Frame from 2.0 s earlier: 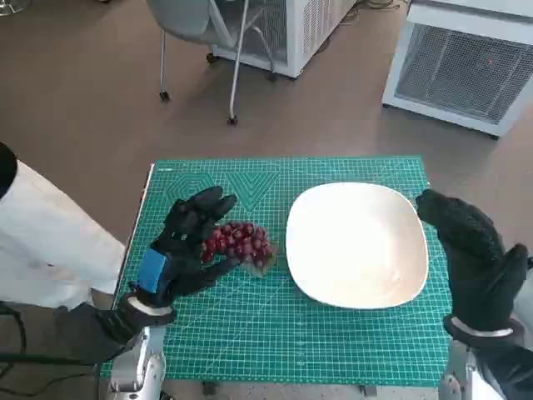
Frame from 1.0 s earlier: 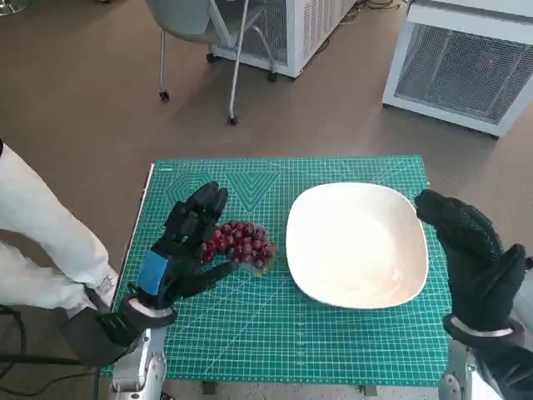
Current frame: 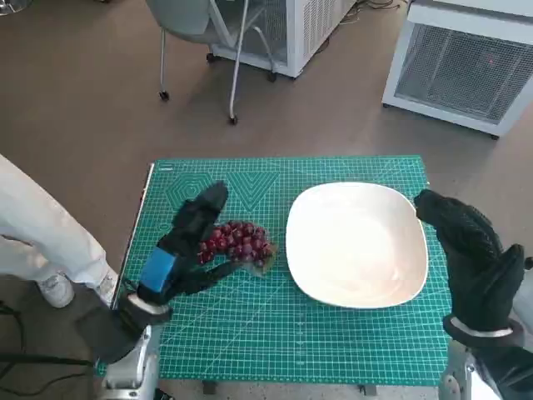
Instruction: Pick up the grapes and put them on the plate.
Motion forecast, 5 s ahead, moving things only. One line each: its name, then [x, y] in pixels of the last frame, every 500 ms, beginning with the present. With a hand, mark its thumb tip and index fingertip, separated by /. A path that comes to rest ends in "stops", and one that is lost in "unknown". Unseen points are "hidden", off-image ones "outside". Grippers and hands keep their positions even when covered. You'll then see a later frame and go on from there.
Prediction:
bunch of red grapes: [237, 246] [237, 246] [237, 246] [237, 246] [237, 246] [237, 246] [238, 246] [240, 244] [243, 243] [243, 243] [243, 235]
left black robot hand: [238, 264]/[225, 188] [232, 262]/[241, 190] [233, 261]/[247, 199] [235, 260]/[252, 208] [236, 258]/[252, 217] [235, 256]/[251, 217] [238, 254]/[254, 218] [239, 251]/[256, 220] [240, 250]/[257, 221] [241, 250]/[257, 221] [240, 241]/[257, 212]

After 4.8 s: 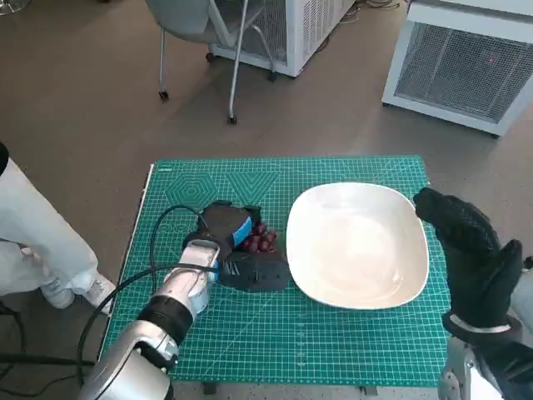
bunch of red grapes: [243, 242] [243, 224] [243, 205] [248, 187] [287, 199] [326, 211] [356, 221] [352, 229] [351, 257] [349, 264] [348, 267]
left black robot hand: [241, 249]/[257, 221] [238, 230]/[258, 200] [235, 209]/[258, 177] [236, 191]/[264, 157] [276, 202]/[305, 169] [316, 213]/[346, 182] [346, 223]/[378, 194] [343, 232]/[375, 203] [341, 246]/[385, 212] [341, 243]/[390, 193] [327, 232]/[365, 164]
right black robot hand: [516, 242]/[423, 192] [516, 241]/[423, 190] [515, 240]/[423, 188] [513, 239]/[422, 188] [520, 244]/[427, 191] [526, 249]/[432, 194] [531, 254]/[437, 196] [531, 258]/[441, 197] [531, 257]/[440, 197] [530, 255]/[436, 197] [529, 253]/[434, 197]

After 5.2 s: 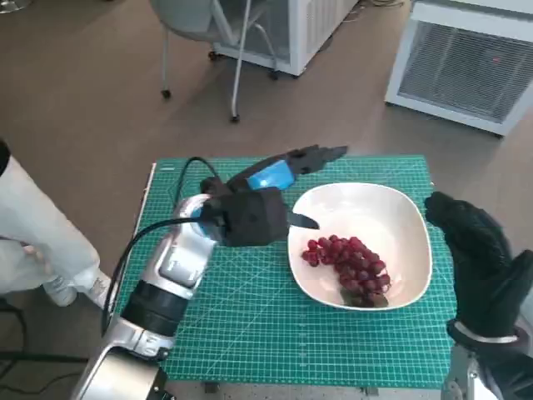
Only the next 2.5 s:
left black robot hand: [317, 226]/[346, 149] [279, 217]/[291, 149] [233, 224]/[243, 154] [216, 232]/[228, 165] [217, 235]/[231, 169] [219, 238]/[232, 174]
right black robot hand: [529, 252]/[434, 197] [525, 248]/[429, 190] [521, 247]/[427, 190] stops

